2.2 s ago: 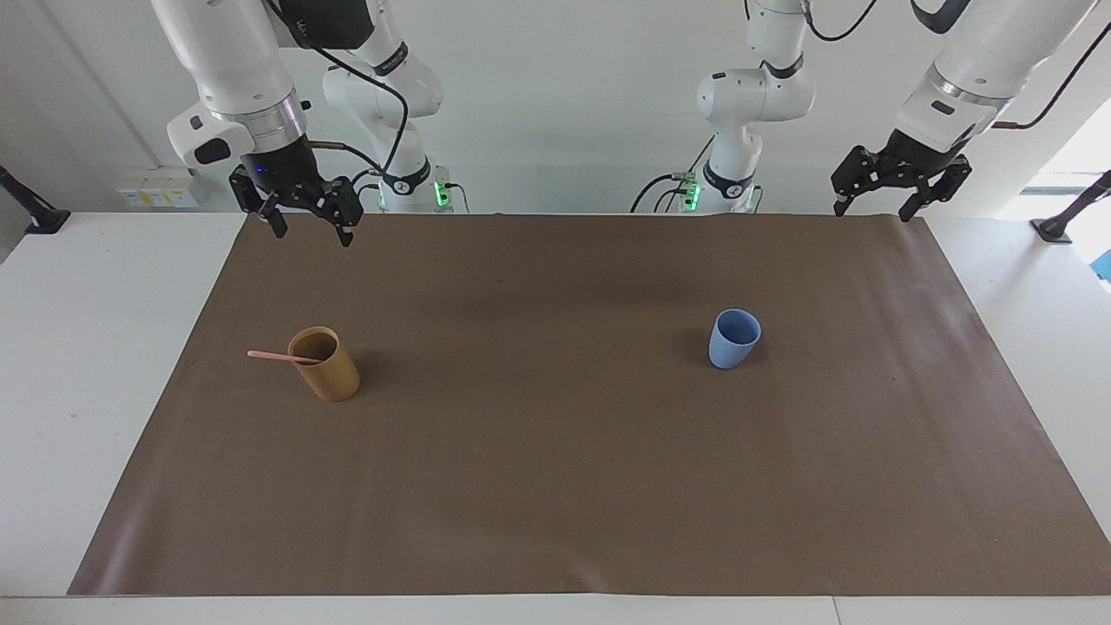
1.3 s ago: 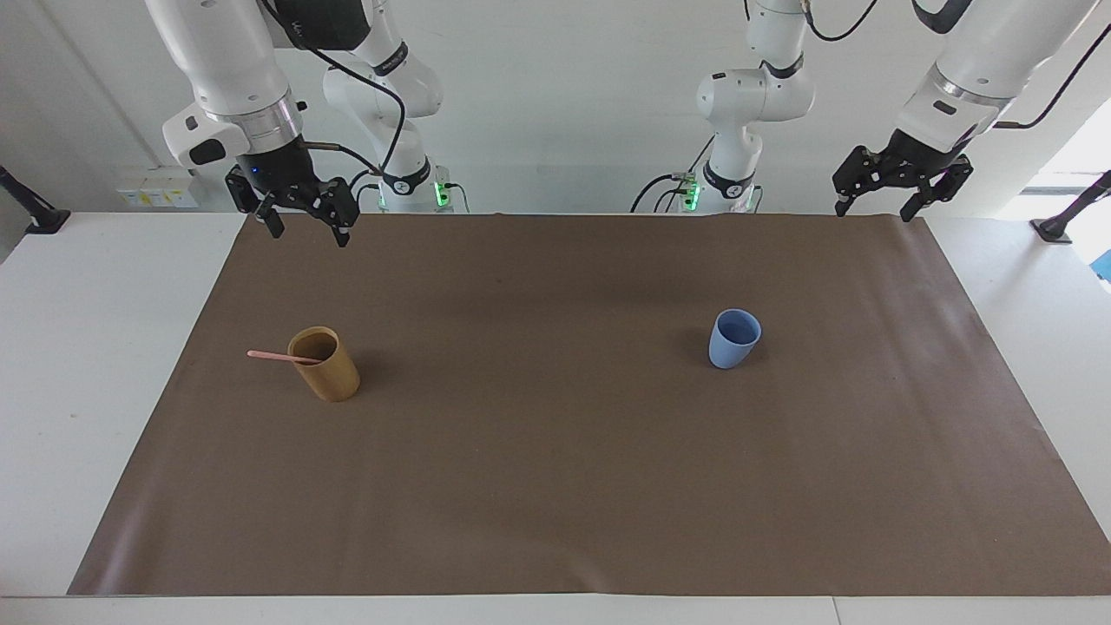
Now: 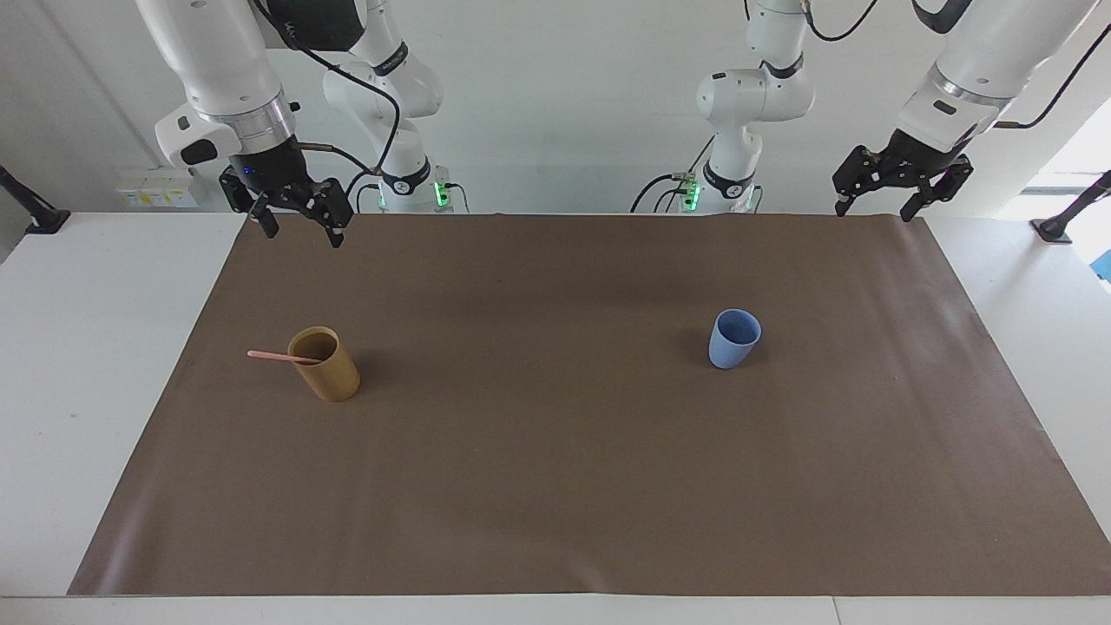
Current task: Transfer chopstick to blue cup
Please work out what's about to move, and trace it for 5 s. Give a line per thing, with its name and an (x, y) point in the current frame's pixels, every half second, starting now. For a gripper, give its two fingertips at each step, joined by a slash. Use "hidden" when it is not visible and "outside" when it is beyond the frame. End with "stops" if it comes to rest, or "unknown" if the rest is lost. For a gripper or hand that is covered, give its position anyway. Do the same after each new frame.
blue cup: (734, 339) (734, 339) (734, 339) (734, 339) (734, 339) (734, 339) (740, 332) (697, 308) (600, 305) (547, 315) (541, 320)
robot's left gripper: (844, 212)/(905, 216) (839, 212)/(900, 216) (794, 267)/(849, 267) (753, 306)/(801, 304) (738, 336)/(782, 331) (743, 341)/(767, 339) (756, 340)/(759, 340) (732, 304)/(735, 304) (604, 302)/(606, 302) (565, 318)/(567, 318) (556, 320)/(558, 320)
robot's right gripper: (276, 233)/(337, 242) (272, 233)/(332, 243) (270, 233)/(330, 243) (267, 233)/(327, 243) (266, 233)/(327, 243) (263, 233)/(324, 243) (262, 235)/(322, 245) (257, 236)/(317, 246) (252, 242)/(315, 249) (254, 265)/(320, 264) (234, 315)/(296, 315)

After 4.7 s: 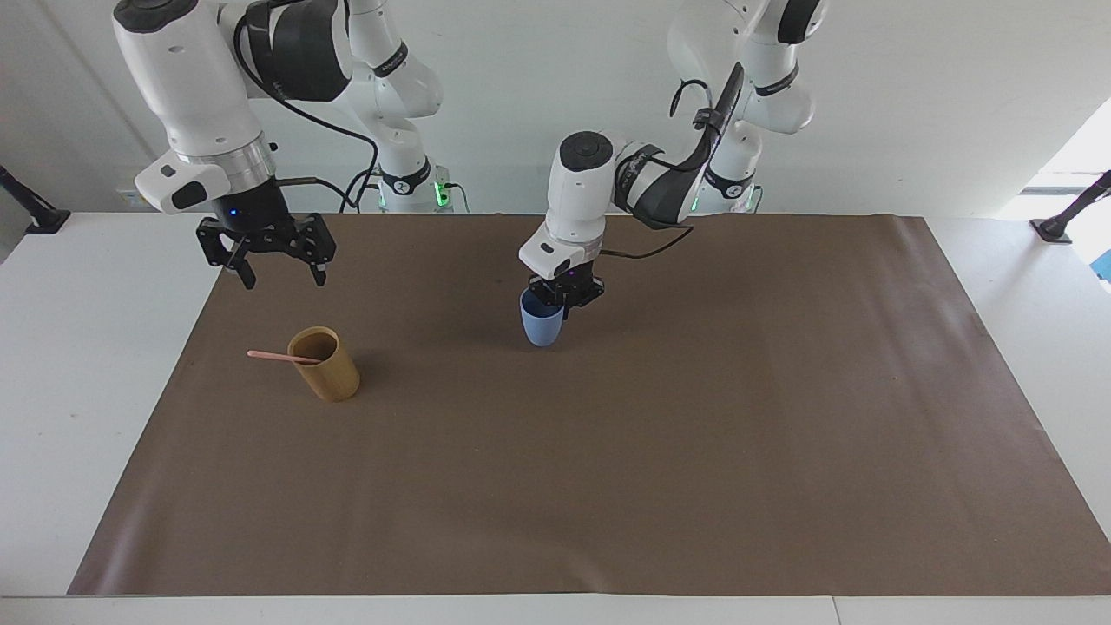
pink chopstick: (288, 358) (288, 358) (288, 358) (288, 358) (288, 358) (291, 356) (292, 322) (339, 281) (442, 271) (510, 276) (529, 287)
robot's left gripper: (560, 318)/(562, 318) (554, 324)/(557, 324) (544, 325)/(584, 323) (634, 321)/(685, 317) (749, 312)/(803, 310) (821, 274)/(878, 276) (855, 221)/(917, 222) (864, 203)/(926, 206) stops
robot's right gripper: (253, 284)/(319, 282) (229, 322)/(289, 320) (240, 348)/(273, 346) (247, 350)/(269, 350) (244, 355)/(266, 355) (254, 355)/(259, 356) (249, 312)/(255, 311) (299, 251)/(306, 251) (444, 236)/(451, 234) (510, 250)/(516, 247) (533, 258)/(538, 256)

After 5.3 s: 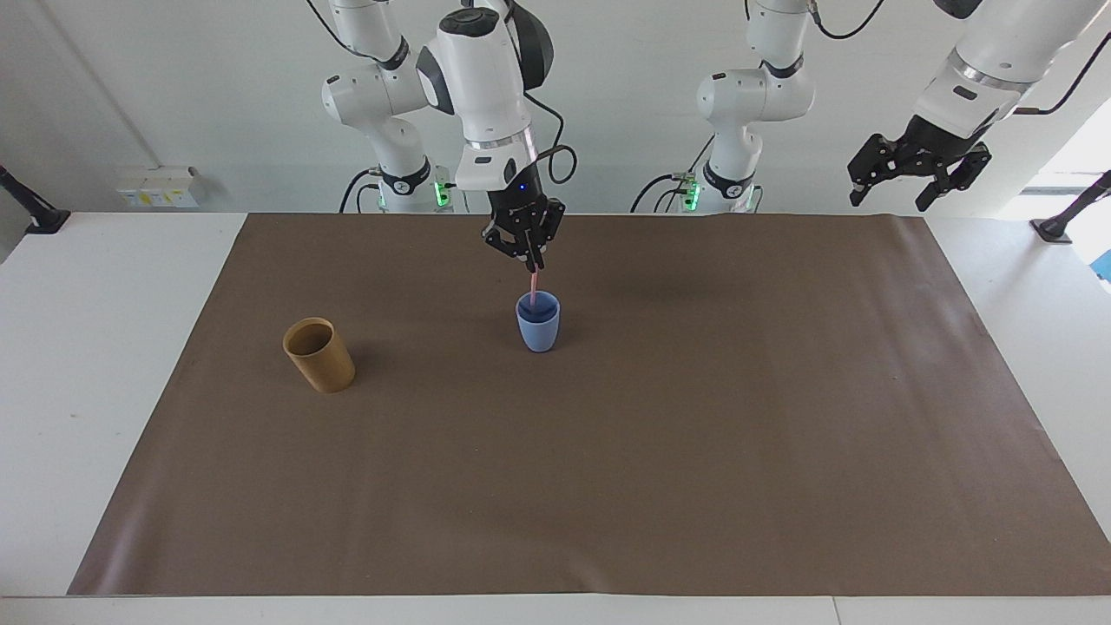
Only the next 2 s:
pink chopstick: (533, 295) (546, 329) stops
robot's right gripper: (534, 270)/(538, 268) (519, 279)/(553, 263) (477, 277)/(532, 256) (347, 248)/(411, 241) (300, 211)/(365, 218)

